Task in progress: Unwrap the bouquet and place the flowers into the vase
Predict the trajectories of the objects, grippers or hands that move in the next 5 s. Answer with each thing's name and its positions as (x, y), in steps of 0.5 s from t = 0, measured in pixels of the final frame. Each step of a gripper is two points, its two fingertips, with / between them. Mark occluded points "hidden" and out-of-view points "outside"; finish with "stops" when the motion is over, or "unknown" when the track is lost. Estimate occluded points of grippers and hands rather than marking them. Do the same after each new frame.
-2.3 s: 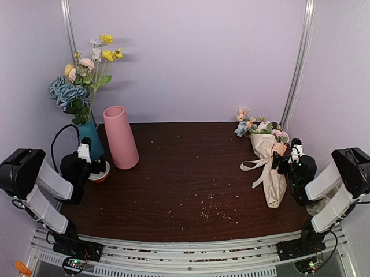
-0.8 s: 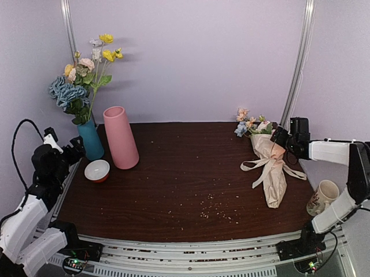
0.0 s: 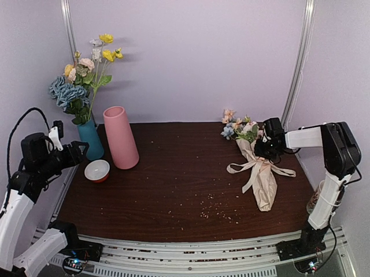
paper-wrapped flower bouquet: (255, 159) (230, 166) (217, 171) (213, 172) (213, 172) (213, 172) (213, 172) (213, 172) (212, 171) (212, 170) (200, 174)
cream ribbon: (258, 169) (236, 177) (221, 183) (217, 185) (217, 185) (217, 185) (217, 185) (217, 185) (215, 184) (212, 183) (204, 187)
left gripper: (88, 144)/(85, 155) (98, 144)/(93, 156) (142, 162)/(137, 170) (181, 189)/(173, 196) (208, 204)/(199, 213) (213, 207)/(205, 215) (212, 207)/(204, 215) (204, 210)/(200, 216) (195, 211)/(192, 216) (186, 211)/(183, 216) (174, 218)/(171, 222)
right gripper: (257, 147)/(257, 155) (233, 153)/(232, 163) (219, 157)/(218, 166) (214, 153)/(213, 162) (232, 157)/(231, 170) (236, 167)/(235, 178) (232, 177)/(229, 184) (227, 189)/(225, 196) (227, 192)/(224, 199) (228, 191)/(226, 199) (230, 189)/(229, 199)

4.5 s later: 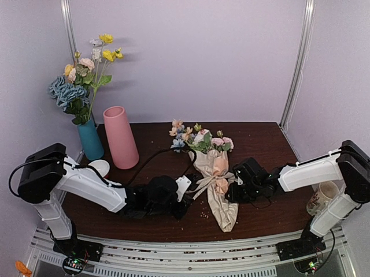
paper-wrapped flower bouquet: (212, 170) (198, 174) (198, 174) (197, 174) (205, 169) (215, 163) (219, 161) stops
cream ribbon: (211, 183) (204, 188) (202, 188) (202, 188) (207, 182) (211, 178) (206, 181) (201, 184) (199, 186) (198, 187) (193, 187)
left gripper: (184, 212)/(181, 216) (174, 219)/(170, 222) (179, 215)/(172, 224) (179, 215)/(172, 224) (184, 215)/(179, 222) (185, 213)/(181, 217) (173, 213)/(169, 217) (168, 214)/(163, 219) (194, 210)/(183, 221) (209, 193)/(200, 203) (198, 188)/(190, 196)
right gripper: (228, 191)/(226, 199) (231, 189)/(229, 199) (220, 181)/(222, 193) (212, 190)/(215, 202) (216, 187)/(218, 199) (226, 180)/(225, 191) (229, 178)/(229, 189) stops

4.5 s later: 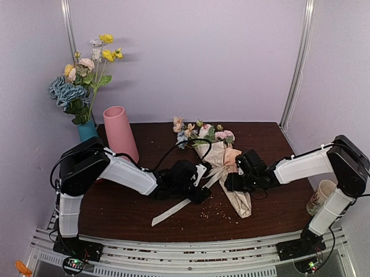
paper-wrapped flower bouquet: (220, 162) (220, 162) (220, 162) (220, 162) (219, 162) (209, 165) (206, 166) stops
cream ribbon: (198, 187) (193, 187) (187, 187) (182, 187) (180, 192) (173, 195) stops
left gripper: (210, 192)/(201, 201) (197, 188)/(190, 196) (183, 185)/(178, 190) (170, 181)/(166, 185) (167, 190)/(163, 194) (175, 188)/(168, 198) (193, 185)/(183, 196) (215, 190)/(202, 202) (216, 196)/(202, 208) (212, 199)/(199, 210) (210, 198)/(197, 210)
right gripper: (227, 179)/(227, 190) (228, 179)/(228, 190) (228, 179)/(228, 189) (229, 179)/(228, 189) (226, 178)/(225, 188) (207, 180)/(204, 192) (213, 176)/(216, 188) (224, 176)/(229, 189) (220, 176)/(224, 189) (218, 178)/(221, 188) (227, 173)/(227, 180)

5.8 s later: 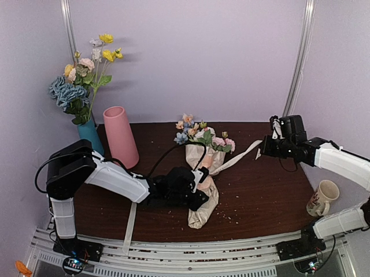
paper-wrapped flower bouquet: (204, 166) (204, 166) (203, 166) (203, 166) (203, 166) (203, 166) (203, 166) (201, 166) (196, 166) stops
cream ribbon: (181, 192) (188, 189) (192, 187) (182, 187) (178, 188) (174, 187) (165, 186) (157, 189) (150, 194) (153, 195) (153, 199)
left gripper: (209, 198)/(195, 209) (209, 198)/(195, 209) (209, 195)/(195, 206) (212, 174)/(199, 186) (220, 161)/(209, 171) (209, 147)/(202, 154) (159, 146)/(157, 151) (126, 161)/(125, 166) (119, 180)/(117, 184) (149, 160)/(146, 178) (173, 172)/(166, 189)
right gripper: (261, 144)/(260, 149) (273, 131)/(271, 136) (276, 119)/(274, 124) (244, 113)/(242, 119) (229, 119)/(229, 125) (217, 123)/(217, 128) (206, 132)/(212, 142) (208, 140)/(217, 155) (219, 145)/(222, 160) (223, 154)/(227, 168) (220, 160)/(224, 171)

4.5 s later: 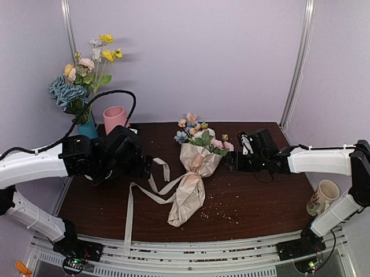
paper-wrapped flower bouquet: (196, 166) (196, 166) (196, 166) (194, 166) (193, 166) (210, 168) (215, 169) (215, 169) (215, 169) (215, 169) (213, 172)
cream ribbon: (154, 195) (153, 199) (153, 203) (151, 205) (150, 206) (156, 203) (157, 201) (157, 200) (157, 200) (156, 199) (153, 201)
left gripper: (152, 158)/(149, 178) (175, 174)/(168, 189) (198, 190)/(187, 201) (193, 199)/(181, 210) (187, 208)/(174, 218) (182, 204)/(170, 216) (194, 197)/(179, 209) (210, 191)/(195, 204) (214, 188)/(203, 200) (207, 191)/(198, 201) (196, 194)/(188, 203)
right gripper: (224, 155)/(227, 169) (219, 160)/(223, 171) (215, 166)/(220, 173) (211, 167)/(215, 172) (207, 168)/(211, 171) (221, 167)/(223, 171) (227, 165)/(229, 169) (228, 164)/(230, 168) (227, 165)/(229, 169) (227, 166)/(229, 170) (224, 174)/(226, 178)

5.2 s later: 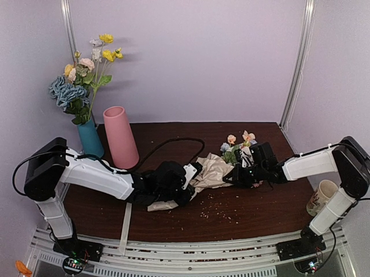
paper-wrapped flower bouquet: (213, 174) (213, 174) (213, 174) (213, 174) (213, 174) (214, 174) (219, 178) (223, 182) (223, 182) (223, 182) (220, 179)
cream ribbon: (152, 202) (152, 202) (152, 202) (152, 202) (152, 202) (152, 200) (152, 196) (152, 193) (152, 193) (152, 193) (150, 187)
left gripper: (193, 195)/(184, 204) (194, 196)/(185, 207) (195, 198)/(186, 209) (194, 196)/(183, 209) (194, 196)/(183, 209) (193, 192)/(182, 204) (191, 187)/(181, 198) (190, 185)/(181, 196) (191, 185)/(181, 196) (191, 185)/(181, 196) (187, 182)/(179, 193)
right gripper: (223, 178)/(225, 182) (214, 181)/(219, 187) (205, 185)/(212, 193) (202, 186)/(208, 193) (203, 186)/(209, 194) (206, 186)/(212, 194) (211, 192)/(218, 199) (207, 194)/(216, 202) (202, 190)/(210, 197) (201, 189)/(208, 195) (205, 192)/(212, 198)

